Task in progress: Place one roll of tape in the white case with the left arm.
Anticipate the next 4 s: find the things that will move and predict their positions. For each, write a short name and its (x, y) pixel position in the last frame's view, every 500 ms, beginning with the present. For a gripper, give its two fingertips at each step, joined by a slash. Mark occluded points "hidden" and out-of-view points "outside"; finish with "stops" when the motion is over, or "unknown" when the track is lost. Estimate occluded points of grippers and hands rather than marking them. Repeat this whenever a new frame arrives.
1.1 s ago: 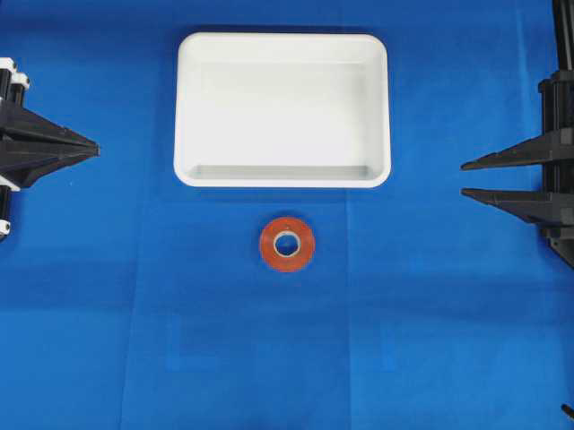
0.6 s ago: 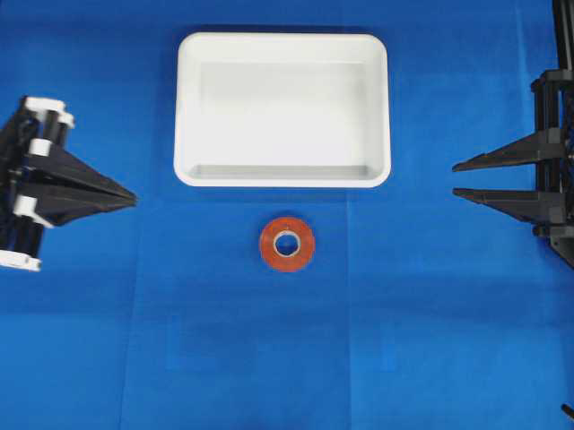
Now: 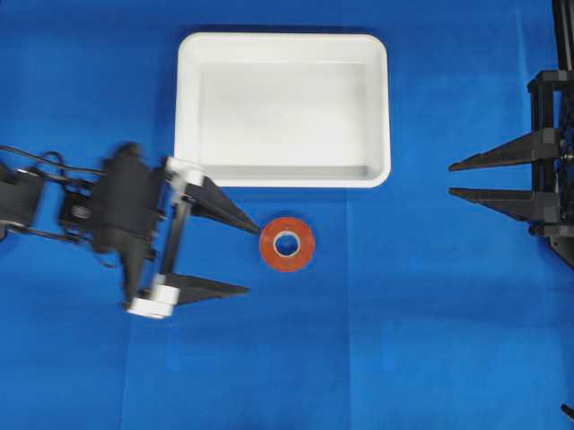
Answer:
orange tape roll: (287, 244) (287, 244) (287, 244) (287, 243) (281, 180) (275, 117) stops
robot's left gripper: (255, 224)/(241, 295) (287, 247)/(283, 308) (285, 240)/(286, 295) (277, 255)/(277, 274) (292, 182)/(293, 202) (283, 110)/(287, 128) (276, 103)/(286, 153) (268, 94)/(276, 147) (245, 120)/(246, 179)
robot's right gripper: (459, 161)/(459, 161) (454, 164)/(454, 164) (449, 168)/(449, 168) (448, 168)/(448, 168) (443, 171)/(443, 171) stops

